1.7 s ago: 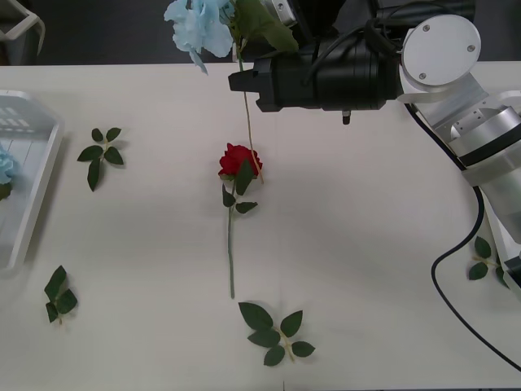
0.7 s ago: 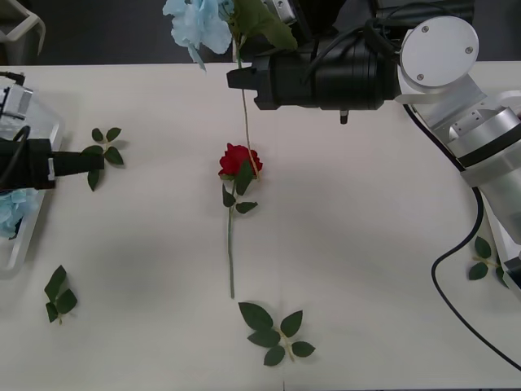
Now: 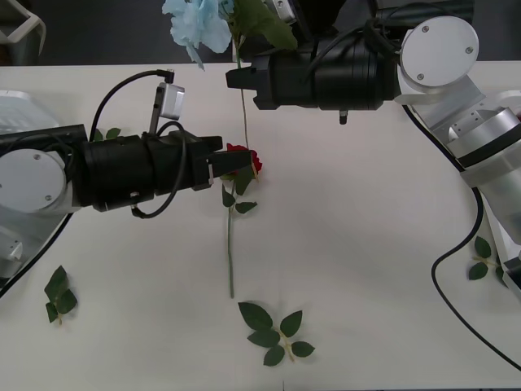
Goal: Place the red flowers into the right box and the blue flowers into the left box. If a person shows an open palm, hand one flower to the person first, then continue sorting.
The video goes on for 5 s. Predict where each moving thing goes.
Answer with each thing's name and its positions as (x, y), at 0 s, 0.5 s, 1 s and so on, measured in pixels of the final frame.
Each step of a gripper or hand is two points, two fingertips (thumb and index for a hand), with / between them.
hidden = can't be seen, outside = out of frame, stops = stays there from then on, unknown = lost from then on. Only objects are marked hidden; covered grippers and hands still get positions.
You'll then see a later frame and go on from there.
blue flower with long stem: (226, 39) (226, 40) (197, 39) (126, 38) (55, 37) (12, 37) hidden hidden hidden hidden hidden
robot's left gripper: (245, 156)/(221, 143) (275, 158)/(259, 150) (267, 153)/(266, 153) (252, 152)/(252, 152) (117, 136)/(116, 136) outside outside outside outside outside (91, 196)/(53, 205)
robot's right gripper: (227, 76)/(228, 76) (227, 76)/(227, 76) (226, 77)/(226, 76) (216, 72)/(237, 63) (242, 101)/(263, 84) (357, 149)/(355, 105) (387, 154)/(383, 110) stops

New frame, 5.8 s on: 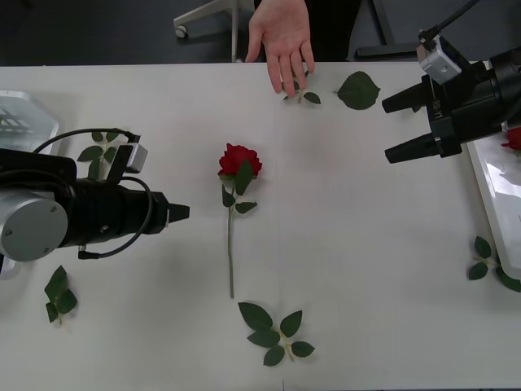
red rose: (237, 197) (237, 197) (237, 197) (237, 197) (237, 197) (234, 195) (256, 165) (280, 85) (308, 56) (320, 50) (321, 48)
human hand: (247, 61)/(278, 92) (241, 61)/(272, 91) (237, 60)/(269, 88) (231, 65)/(265, 98) (228, 69)/(260, 102) (230, 68)/(260, 96) (219, 61)/(250, 98) (226, 61)/(255, 98) (244, 58)/(271, 93) (261, 49)/(283, 83) (252, 55)/(275, 89)
robot's left gripper: (185, 212)/(147, 207) (225, 213)/(186, 204) (249, 219)/(211, 209) (254, 227)/(214, 218) (241, 221)/(225, 217) (225, 215)/(225, 215) (237, 202)/(236, 202) (287, 124)/(287, 124) (314, 61)/(313, 61) (330, 57)/(329, 58) (328, 55)/(328, 56)
robot's right gripper: (386, 152)/(383, 108) (386, 150)/(383, 107) (385, 150)/(382, 107) (386, 152)/(383, 109) (386, 152)/(383, 109) (386, 152)/(383, 109) (386, 152)/(383, 109) (398, 157)/(392, 117) (412, 167)/(402, 135) stops

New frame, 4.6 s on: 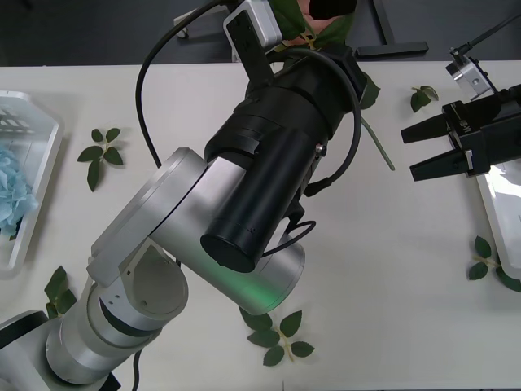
red rose: (322, 49) (321, 48) (321, 48) (321, 48) (321, 47) (321, 47) (320, 46) (327, 38) (338, 25) (349, 12) hidden
human hand: (265, 47)/(285, 81) (248, 57)/(273, 91) (248, 59)/(273, 92) (248, 59)/(273, 92) (248, 60)/(273, 93) (249, 59)/(273, 90) (250, 55)/(274, 84) outside outside outside outside
robot's left gripper: (329, 57)/(329, 57) (328, 55)/(328, 56) (328, 55)/(328, 56) (328, 55)/(328, 56) (328, 55)/(328, 56) (328, 55)/(328, 55) (338, 49)/(318, 61) (362, 35)/(299, 72) stops
robot's right gripper: (411, 169)/(402, 138) (411, 169)/(402, 138) (411, 169)/(402, 138) (410, 158)/(397, 128) (390, 157)/(380, 134) (365, 150)/(365, 150) (364, 147)/(364, 147) (364, 147)/(364, 147) (388, 101)/(388, 100) (357, 18)/(358, 18) outside

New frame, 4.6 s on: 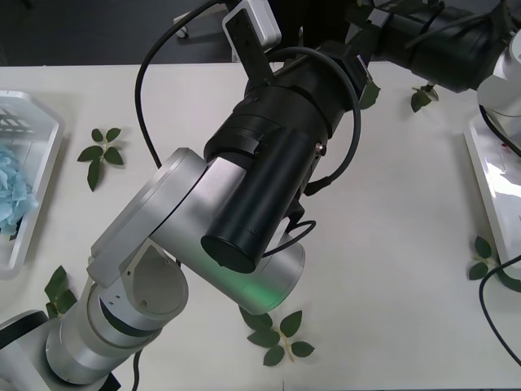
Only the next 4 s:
robot's left gripper: (362, 35)/(300, 72) (362, 35)/(300, 72) (362, 35)/(300, 72) (362, 36)/(299, 73) (325, 73)/(276, 112) (238, 106)/(199, 117) (179, 185)/(163, 167) (146, 212)/(143, 171) (138, 210)/(137, 173)
robot's right gripper: (349, 9)/(350, 9) outside (316, 13)/outside (377, 78)/(387, 51) (450, 144)/(449, 115) (448, 141)/(445, 112) stops

